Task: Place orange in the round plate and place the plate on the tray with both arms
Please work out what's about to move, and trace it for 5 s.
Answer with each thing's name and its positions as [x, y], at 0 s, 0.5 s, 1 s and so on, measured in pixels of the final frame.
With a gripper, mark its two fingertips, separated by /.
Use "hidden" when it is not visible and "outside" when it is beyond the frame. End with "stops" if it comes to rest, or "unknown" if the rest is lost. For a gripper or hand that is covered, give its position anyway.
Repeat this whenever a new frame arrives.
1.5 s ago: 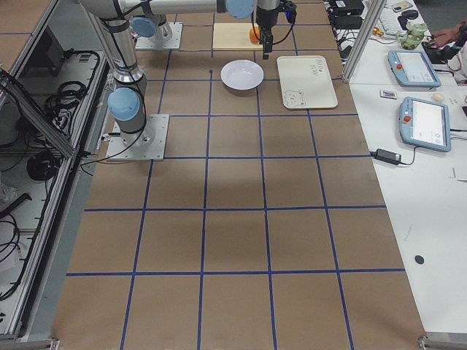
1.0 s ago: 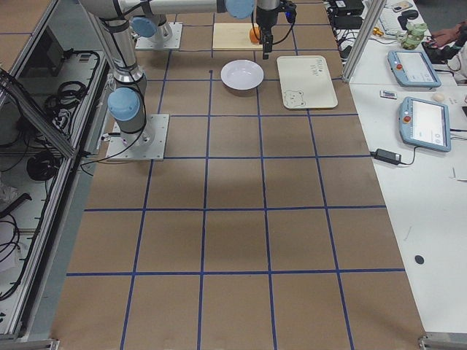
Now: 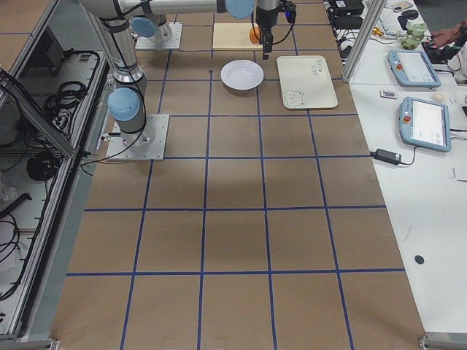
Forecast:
orange: [256, 34] [256, 34] [256, 34] [256, 34] [256, 34] [256, 34] [256, 34] [255, 37] [254, 42] [241, 62] [239, 69]
left gripper: outside outside outside outside outside [258, 33]/[256, 26] [257, 38]/[255, 30] [256, 42]/[254, 35] [255, 45]/[252, 39] [243, 66]/[240, 59] [245, 69]/[240, 60]

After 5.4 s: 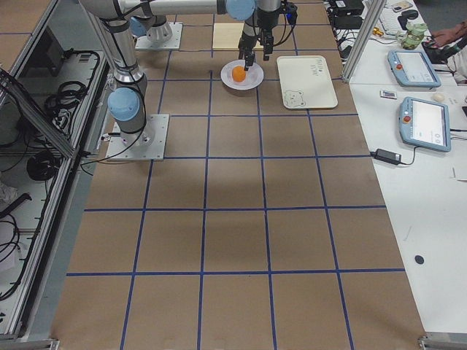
white round plate: [242, 74] [242, 74] [242, 74] [242, 74] [242, 74] [242, 74] [243, 74] [245, 74] [251, 73] [267, 69] [283, 64]
left gripper: [247, 70]/[241, 59] [244, 44]/[240, 36] [241, 18]/[238, 13] outside outside outside outside outside outside outside outside
right gripper: [266, 61]/[266, 52] [263, 73]/[262, 64] [259, 85]/[258, 76] [254, 91]/[253, 83] [248, 94]/[248, 85] [243, 95]/[243, 87] [242, 93]/[242, 88] [242, 92]/[242, 88] [247, 90]/[247, 86] [263, 86]/[263, 82] [280, 82]/[280, 78]

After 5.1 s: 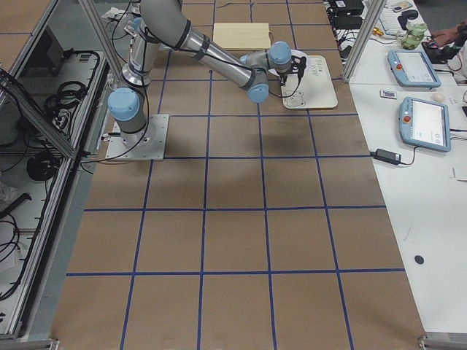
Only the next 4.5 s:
white round plate: [287, 63] [298, 71] [305, 76] stops
right gripper: [283, 81]/[283, 77] [294, 88]/[294, 84] [300, 91]/[300, 86] [295, 88]/[295, 81] [290, 85]/[290, 76] [281, 77]/[281, 68] [266, 61]/[266, 52] [257, 52]/[257, 44] [258, 56]/[258, 47] [258, 58]/[258, 49]

